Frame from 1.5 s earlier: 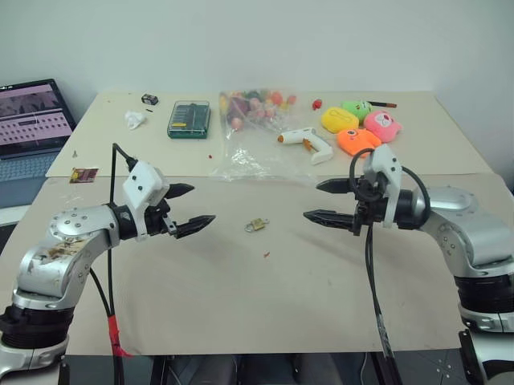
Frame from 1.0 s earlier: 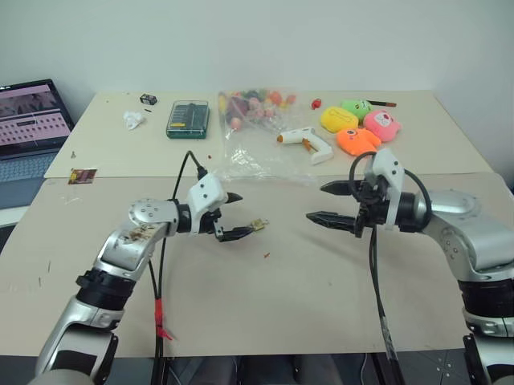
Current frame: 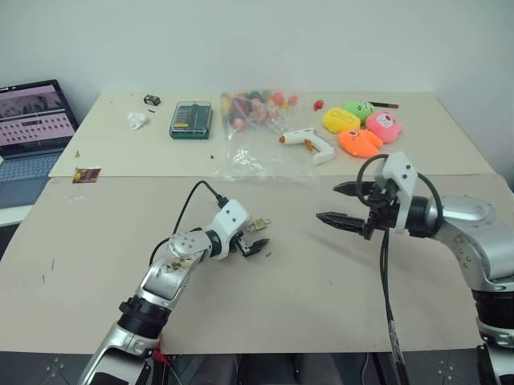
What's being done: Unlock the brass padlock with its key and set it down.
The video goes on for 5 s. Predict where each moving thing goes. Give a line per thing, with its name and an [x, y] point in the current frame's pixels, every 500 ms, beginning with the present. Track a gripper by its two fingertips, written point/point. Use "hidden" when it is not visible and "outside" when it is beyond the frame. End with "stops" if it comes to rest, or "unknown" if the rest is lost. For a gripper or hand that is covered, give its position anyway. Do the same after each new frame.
brass padlock: [255, 225] [258, 221] [261, 217] [267, 221] [270, 223] [274, 223] [277, 222] [278, 218] [277, 212] [273, 224] [269, 236]
small metal key: [266, 221] [270, 218] [274, 214] [282, 218] [285, 220] [290, 219] [292, 218] [293, 214] [292, 209] [288, 221] [284, 233]
left gripper: [248, 218]/[269, 239] [258, 218]/[271, 226] [267, 218]/[272, 214] [279, 225]/[279, 211] [282, 227]/[282, 213] [286, 226]/[286, 212] [289, 225]/[288, 210] [289, 220]/[289, 207] [288, 211]/[288, 203] [285, 225]/[285, 214] [282, 239]/[281, 226]
right gripper: [333, 188]/[316, 215] [324, 195]/[310, 216] [316, 201]/[303, 217] [304, 205]/[293, 216] [295, 213]/[287, 227] [291, 218]/[287, 227] [292, 218]/[289, 222] [292, 216]/[289, 219] [291, 211]/[287, 214] [301, 218]/[297, 223] [312, 225]/[307, 231]

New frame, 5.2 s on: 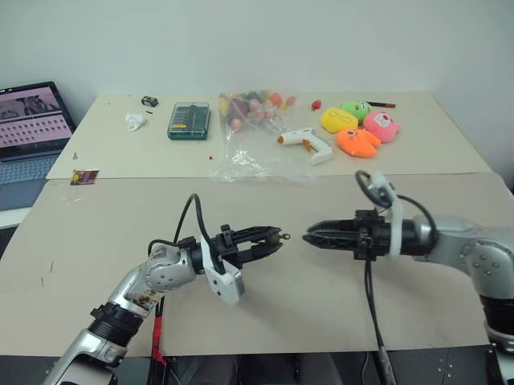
brass padlock: [269, 239] [269, 241] [269, 241] [270, 239] [274, 239] [278, 237] stops
left gripper: [283, 244]/[281, 229] [283, 245]/[282, 231] [283, 246]/[283, 231] [284, 244]/[284, 229] [245, 209]/[255, 224] [236, 201]/[246, 226] [269, 234]/[269, 239] [275, 238]/[278, 242] [273, 239]/[275, 243] [280, 231]/[280, 237] [277, 235]/[279, 240]
right gripper: [307, 230]/[303, 237] [286, 235]/[282, 242] [273, 238]/[270, 243] [271, 237]/[269, 240] [278, 238]/[275, 243] [283, 236]/[281, 242] [283, 231]/[281, 237] [283, 229]/[281, 236] [284, 231]/[282, 238] stops

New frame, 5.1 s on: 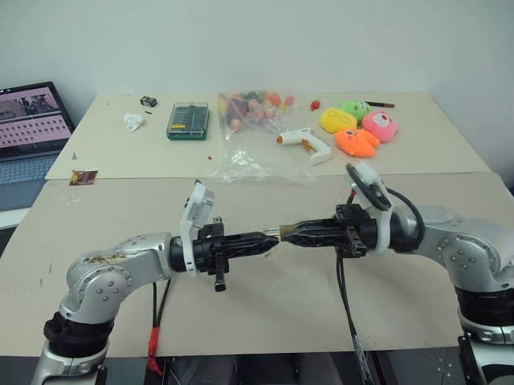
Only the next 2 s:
brass padlock: [279, 233] [282, 231] [293, 238] [286, 229] [284, 244]
left gripper: [276, 236]/[279, 241] [279, 235]/[281, 240] [276, 232]/[278, 235] [239, 227]/[248, 262] [243, 230]/[255, 274]
right gripper: [286, 231]/[283, 238] [288, 230]/[284, 237] [299, 239]/[296, 245] [292, 232]/[290, 236] [289, 247]/[287, 251]

